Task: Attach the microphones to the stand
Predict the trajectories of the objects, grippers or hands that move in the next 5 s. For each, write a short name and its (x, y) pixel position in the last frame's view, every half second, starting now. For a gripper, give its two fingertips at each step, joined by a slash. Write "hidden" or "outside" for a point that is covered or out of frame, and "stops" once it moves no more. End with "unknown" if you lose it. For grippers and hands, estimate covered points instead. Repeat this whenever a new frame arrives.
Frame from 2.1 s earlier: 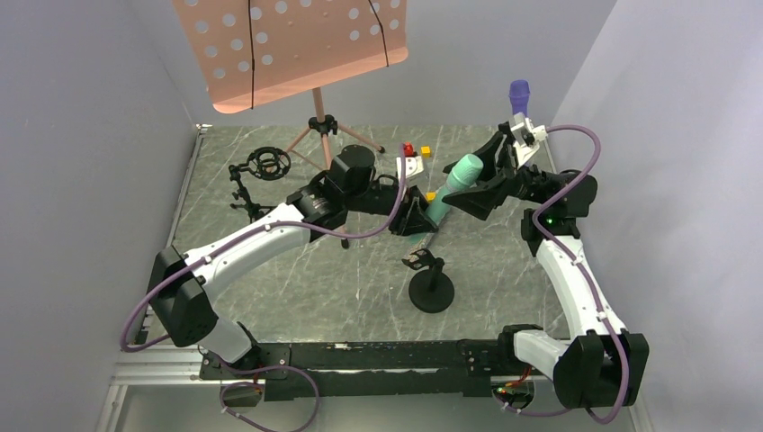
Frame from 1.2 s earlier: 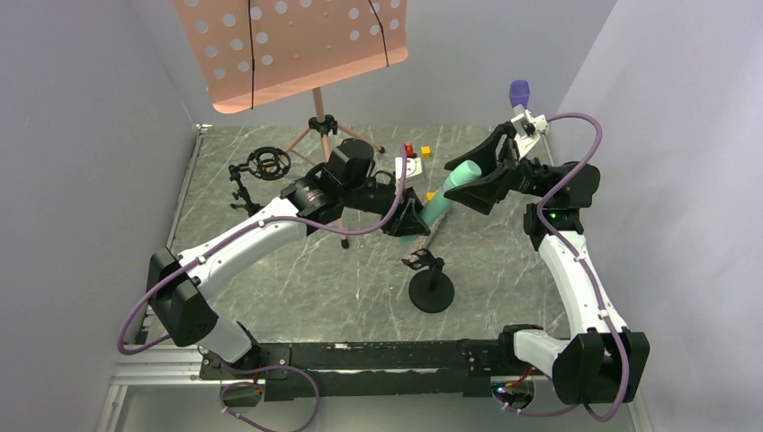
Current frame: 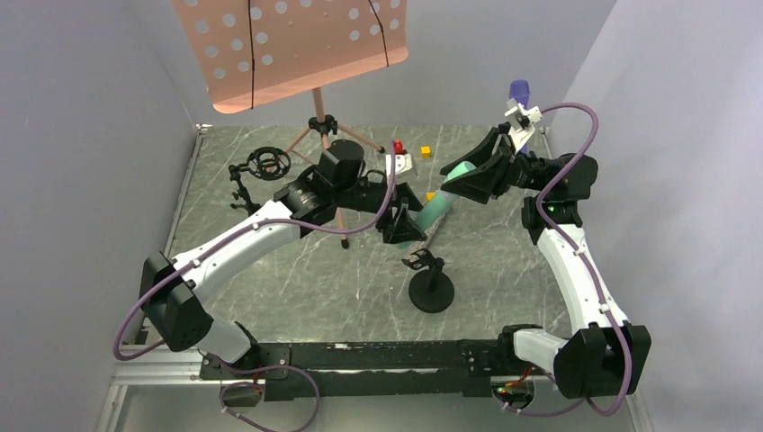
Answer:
mint green microphone: (442, 202) (450, 198) (459, 199) (462, 207) (463, 217) (463, 216) (462, 219) (461, 225) (458, 233) stops
robot's left gripper: (424, 210)/(427, 237) (388, 212)/(396, 245) (394, 240)/(396, 253) (412, 251)/(412, 252) (415, 255)/(415, 258) (414, 258)/(414, 260) (414, 259)/(413, 263) (419, 256)/(418, 268) (418, 259)/(418, 272) (407, 256)/(408, 266) (404, 252)/(406, 264)
robot's right gripper: (442, 183)/(441, 170) (456, 173)/(455, 161) (464, 175)/(465, 162) (466, 194)/(469, 178) (464, 199)/(467, 185) (464, 198)/(468, 184) (464, 200)/(468, 187) (462, 204)/(466, 191) (459, 220)/(462, 206) stops

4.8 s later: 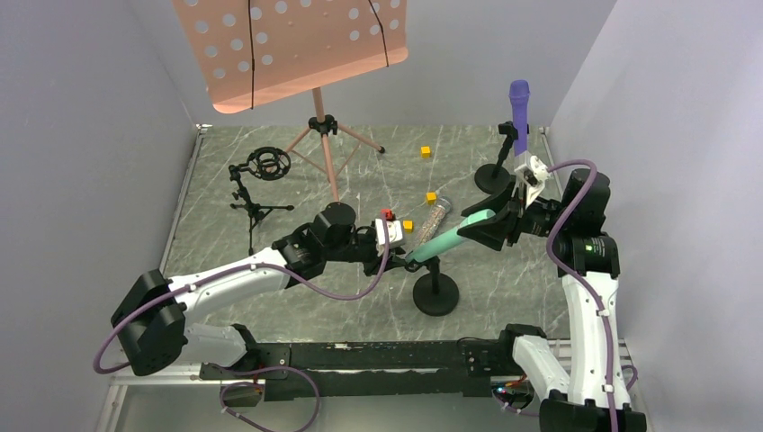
robot's left gripper: (405, 253)/(406, 263) (403, 252)/(405, 265) (409, 263)/(409, 271) (408, 255)/(408, 262) (414, 259)/(414, 265) (412, 256)/(412, 261) (413, 255)/(413, 259) (418, 259)/(417, 263) (421, 257)/(420, 269) (414, 254)/(414, 265) (412, 251)/(412, 258)

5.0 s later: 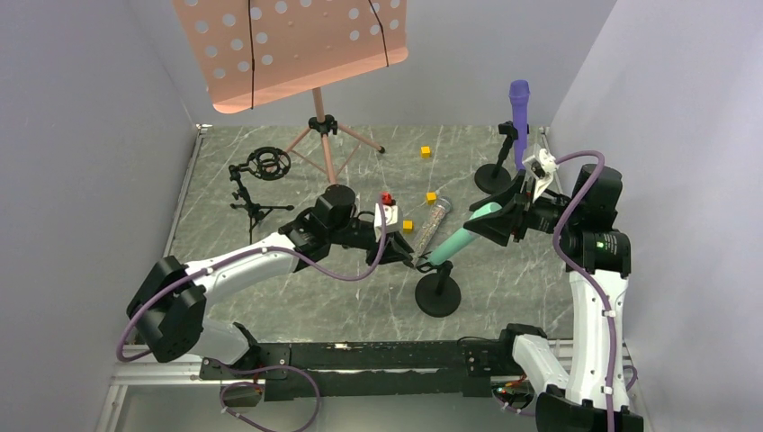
mint green microphone: (464, 234) (464, 234) (464, 234) (464, 234) (464, 234) (464, 234) (464, 234) (462, 233) (460, 231) (458, 231) (451, 244)
robot's left gripper: (413, 253)/(413, 259) (419, 262)/(419, 266) (419, 259)/(419, 266) (416, 256)/(416, 257) (423, 262)/(423, 263) (425, 258)/(425, 265) (425, 257)/(425, 265) (425, 257)/(425, 265) (425, 256)/(425, 265) (425, 255)/(425, 266) (424, 259)/(424, 272)
robot's right gripper: (465, 221)/(470, 206) (465, 221)/(470, 207) (465, 222)/(470, 207) (465, 222)/(470, 208) (465, 222)/(470, 208) (465, 222)/(470, 207) (465, 223)/(469, 208) (459, 223)/(464, 207) (454, 218)/(459, 203) (453, 217)/(458, 202) (451, 232)/(457, 220)

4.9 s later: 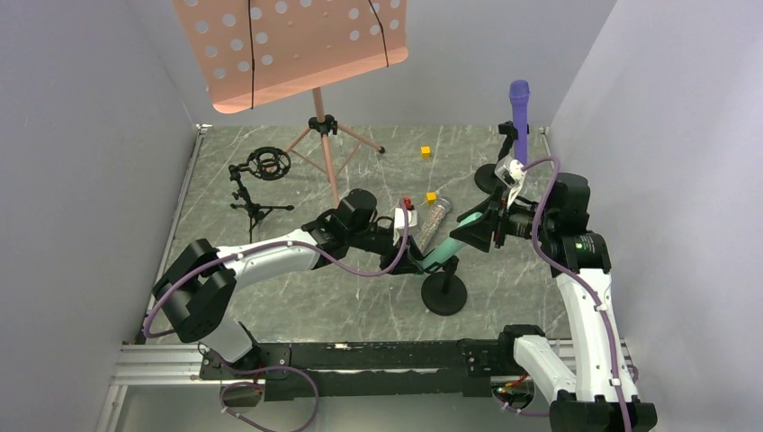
mint green microphone: (452, 243) (444, 248) (436, 254) (435, 260) (435, 261) (435, 261) (435, 261) (435, 261) (435, 261) (457, 232) (513, 175)
black round-base microphone stand: (444, 286) (444, 286) (444, 286) (444, 286) (444, 286) (444, 286) (444, 286) (444, 286) (444, 286) (463, 266) (508, 216)
robot's left gripper: (424, 259)/(424, 272) (401, 241)/(407, 273) (379, 234)/(388, 263) (383, 231)/(391, 262) (382, 227)/(388, 259) (353, 213)/(364, 250) (321, 228)/(340, 262) (313, 227)/(334, 261) stops
robot's right gripper: (451, 231)/(457, 219) (446, 235)/(451, 223) (435, 244)/(439, 231) (433, 254)/(439, 235) (444, 236)/(456, 203) (466, 242)/(480, 206) (468, 261)/(477, 223) (458, 277)/(459, 245) (450, 277)/(449, 258) (466, 245)/(467, 241) (519, 187)/(524, 185)

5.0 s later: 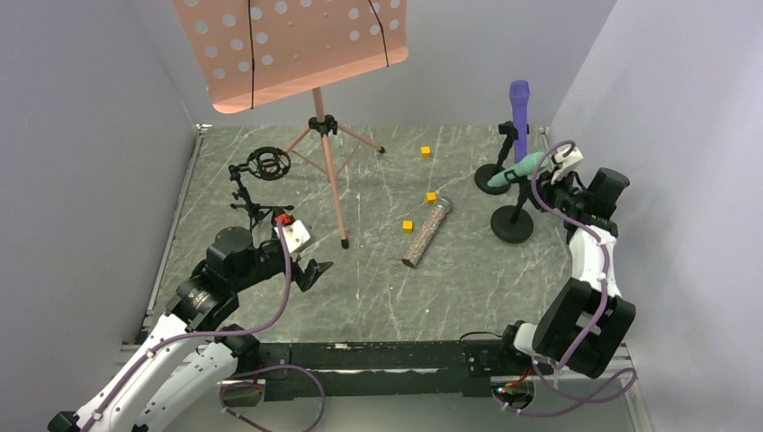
black tripod stand with ring shock mount: (260, 191) (260, 191) (260, 191) (260, 191) (260, 191) (260, 191) (260, 191) (263, 191) (279, 205) (334, 242) (373, 253)
robot's left gripper: (311, 228)/(332, 261) (310, 227)/(332, 260) (302, 223)/(327, 253) (278, 222)/(311, 232) (230, 211)/(261, 198) (219, 189)/(250, 188) (231, 176)/(247, 180) (243, 178)/(243, 178) (252, 185)/(253, 185) (317, 227)/(317, 227) (363, 235)/(363, 235)
robot's right gripper: (523, 185)/(528, 183) (528, 188)/(544, 181) (542, 202)/(576, 191) (513, 221)/(542, 206) (496, 233)/(521, 216) (495, 233)/(519, 217) stops

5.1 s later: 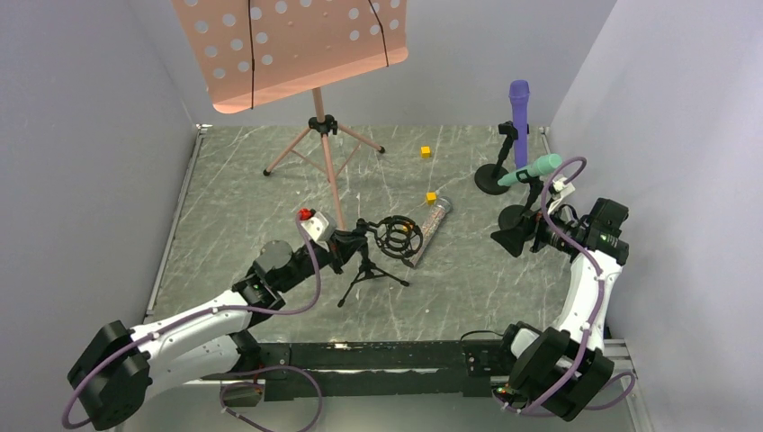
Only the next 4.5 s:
glittery microphone with silver head: (428, 232) (428, 232) (428, 232) (428, 232) (430, 232) (443, 232) (447, 206) (438, 186) (440, 194) (442, 196)
robot's left gripper: (365, 235)/(365, 235) (342, 229)/(365, 250) (293, 212)/(326, 234) (254, 221)/(291, 234) (255, 220)/(291, 234) (254, 218)/(290, 233) (267, 217)/(301, 235) (354, 182)/(370, 206) (425, 190)/(446, 215) (448, 190)/(458, 201)
robot's right gripper: (493, 233)/(514, 220) (485, 238)/(505, 224) (451, 235)/(470, 222) (427, 211)/(455, 219) (427, 218)/(449, 224) (434, 219)/(446, 220) (435, 186)/(446, 182) (425, 173)/(429, 159) (432, 182)/(434, 170) (434, 183)/(435, 171)

